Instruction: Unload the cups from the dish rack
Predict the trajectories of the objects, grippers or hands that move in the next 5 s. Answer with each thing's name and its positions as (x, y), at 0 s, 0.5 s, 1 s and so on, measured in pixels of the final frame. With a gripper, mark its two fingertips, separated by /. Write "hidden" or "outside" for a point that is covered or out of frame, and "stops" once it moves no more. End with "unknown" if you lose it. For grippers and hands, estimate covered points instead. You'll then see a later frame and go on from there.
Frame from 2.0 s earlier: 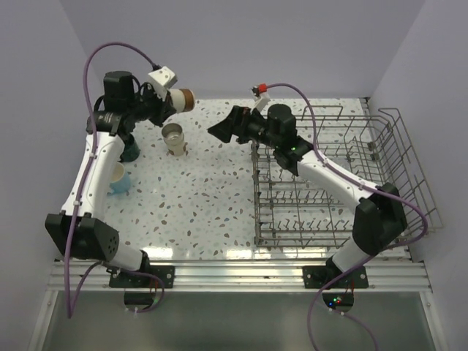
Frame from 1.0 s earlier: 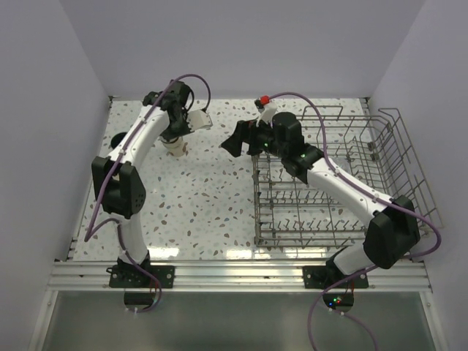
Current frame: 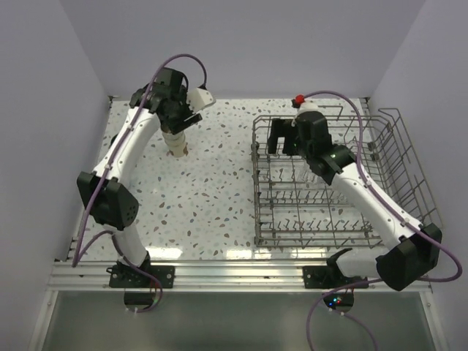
clear plastic tumbler: (309, 172) (309, 172) (309, 172) (306, 160) (301, 130) (232, 116) (210, 119) (201, 121) (183, 145) (153, 179) (153, 182)
robot's left gripper: (172, 111)/(181, 128) (180, 118)/(199, 138) (181, 126)/(200, 145) (183, 126)/(202, 146) (181, 124)/(192, 141) (186, 128)/(188, 147) (194, 128)/(194, 148) (196, 132)/(196, 132) (188, 129)/(188, 130) (159, 184)/(160, 185) (154, 190)/(154, 190)
robot's right gripper: (269, 141)/(295, 140) (298, 163)/(325, 166) (300, 169)/(325, 172) (304, 168)/(323, 171) (302, 128)/(322, 130) (229, 118)/(240, 115) (211, 121)/(220, 117) (206, 125)/(213, 121) (210, 142)/(225, 137) (230, 144)/(252, 135) (235, 148)/(258, 139)

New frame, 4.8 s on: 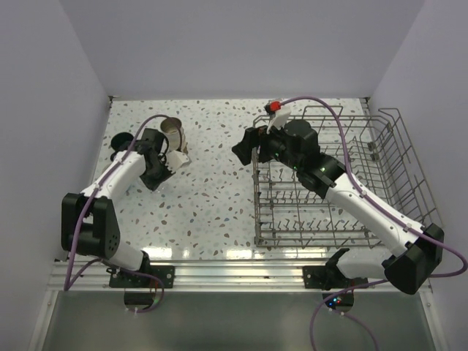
clear plastic tumbler: hidden hidden (336, 170) (336, 170) (336, 170) (330, 164) (292, 135) (218, 140) (199, 140) (195, 137) (161, 149)
robot's left gripper: (154, 188)/(155, 189) (152, 184)/(156, 190) (147, 151)/(165, 171) (130, 128)/(157, 142) (133, 131)/(160, 144) (141, 131)/(166, 146) (155, 134)/(174, 150) (176, 136)/(183, 157) (187, 138)/(189, 155) (188, 147)/(188, 147) (160, 148)/(161, 148)
robot's right gripper: (233, 148)/(256, 139) (250, 146)/(276, 141) (303, 140)/(331, 144) (324, 155)/(350, 163) (328, 162)/(347, 169) (331, 155)/(351, 161) (286, 126)/(305, 126) (217, 137)/(227, 131) (198, 137)/(207, 130) (195, 138)/(202, 130) (200, 146)/(217, 137)

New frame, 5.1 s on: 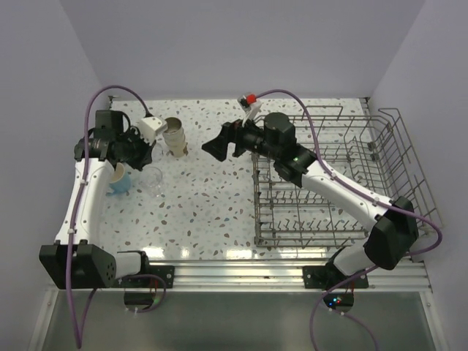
clear plastic tumbler: (149, 154) (149, 174) stops
clear plastic tumbler: hidden hidden hidden hidden (344, 190) (344, 190) (344, 190) hidden (300, 125) (231, 121) (209, 127)
robot's left gripper: (151, 159)/(151, 160) (148, 181)/(148, 181) (154, 184)/(155, 185) (151, 162)/(166, 181) (143, 129)/(167, 145) (148, 130)/(172, 146) (149, 131)/(173, 146) (165, 130)/(185, 149) (194, 135)/(198, 162) (203, 137)/(202, 157) (202, 131)/(202, 143)
robot's right gripper: (203, 146)/(220, 136) (206, 149)/(225, 138) (212, 150)/(233, 140) (259, 140)/(286, 138) (325, 166)/(352, 176) (333, 183)/(359, 196) (336, 182)/(354, 191) (348, 161)/(369, 170) (297, 117)/(313, 119) (236, 120)/(243, 114) (216, 131)/(221, 124)

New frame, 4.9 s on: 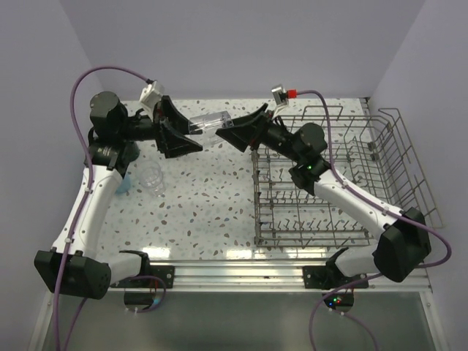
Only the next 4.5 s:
clear plastic tumbler: (210, 128) (202, 125) (176, 131) (147, 161) (148, 168) stops
robot's left gripper: (202, 131)/(202, 146) (200, 139)/(200, 139) (173, 144)/(173, 144) (143, 163)/(144, 163) (149, 177)/(149, 177) (151, 175)/(158, 185) (143, 137)/(163, 157) (86, 130)/(118, 136) (55, 164)/(89, 161) (49, 183)/(82, 177)
robot's right gripper: (218, 130)/(222, 123) (213, 134)/(217, 126) (212, 143)/(225, 135) (214, 150)/(227, 141) (215, 152)/(230, 144) (216, 154)/(232, 146) (220, 154)/(239, 146) (278, 144)/(306, 146) (299, 158)/(329, 161) (300, 161)/(329, 164)

